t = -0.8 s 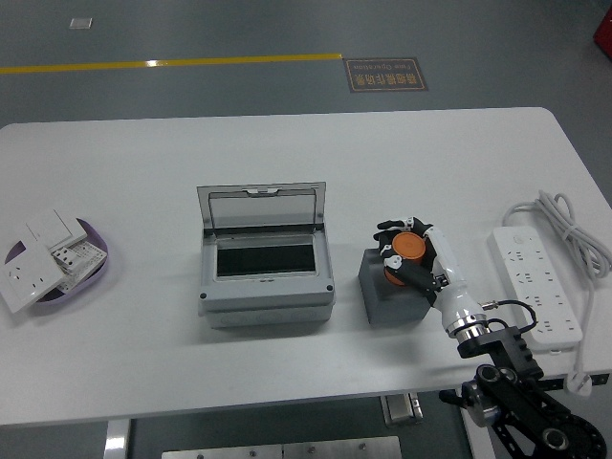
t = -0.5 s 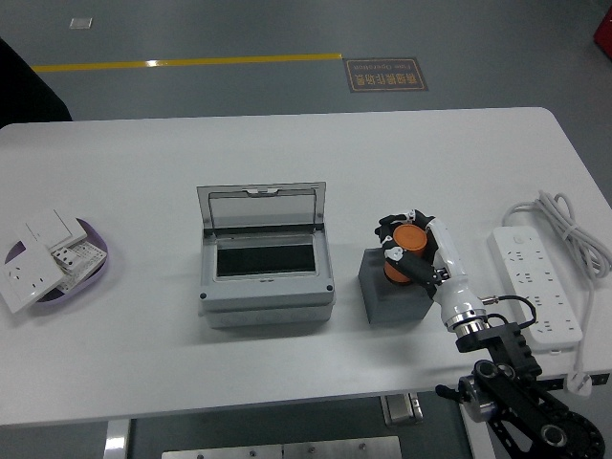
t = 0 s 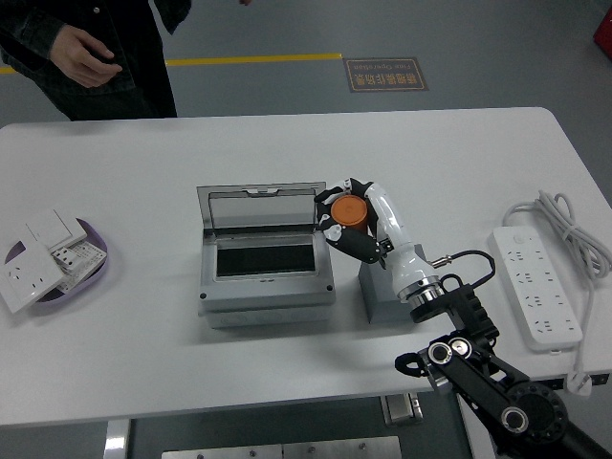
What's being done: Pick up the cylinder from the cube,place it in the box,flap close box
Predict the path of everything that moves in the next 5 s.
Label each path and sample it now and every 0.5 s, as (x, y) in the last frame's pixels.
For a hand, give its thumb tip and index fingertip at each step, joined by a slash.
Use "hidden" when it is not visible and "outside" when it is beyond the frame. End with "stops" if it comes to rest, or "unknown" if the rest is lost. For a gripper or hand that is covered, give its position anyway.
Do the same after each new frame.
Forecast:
orange cylinder: (349, 217) (301, 227) (269, 239) (267, 250) (264, 256) (255, 262) hidden hidden hidden hidden hidden
transparent hinged box lid: (262, 207) (262, 207) (262, 207) (262, 207) (262, 207) (262, 207) (262, 209) (262, 211) (262, 225) (261, 248) (260, 258)
white and black robot hand: (321, 223)/(316, 200) (275, 239)/(267, 219) (245, 254)/(235, 235) (243, 263)/(230, 242) (240, 268)/(228, 239) (228, 244)/(225, 208) (234, 200)/(236, 161) (252, 208)/(253, 172) (261, 242)/(258, 204) (259, 276)/(253, 247) (274, 263)/(256, 238)
human hand on the left: (113, 56)/(121, 69) (185, 138)/(172, 167) (227, 186)/(202, 227) (227, 186)/(202, 229) (228, 185)/(202, 229) (230, 185)/(202, 229) (230, 184)/(202, 229) (229, 185)/(202, 229) (229, 192)/(202, 234) (212, 177)/(179, 216) (110, 121)/(95, 146)
human hand on the right: (241, 2)/(247, 4) (280, 115)/(297, 141) (306, 183)/(327, 224) (309, 183)/(327, 224) (308, 182)/(326, 222) (307, 182)/(326, 223) (308, 183)/(327, 225) (308, 184)/(327, 224) (309, 189)/(333, 226) (314, 188)/(329, 214) outside

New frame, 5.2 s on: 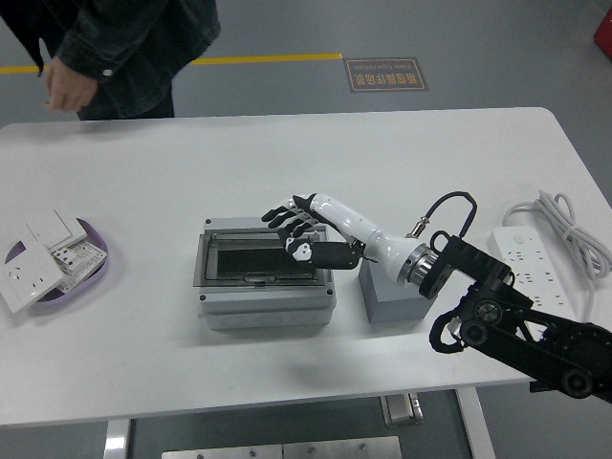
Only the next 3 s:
white and black robot hand: (286, 244)/(262, 219) (362, 189)/(351, 159) (444, 190)/(438, 148) (424, 196)/(418, 158) (416, 198)/(416, 157) (419, 198)/(417, 156) (422, 196)/(421, 154)

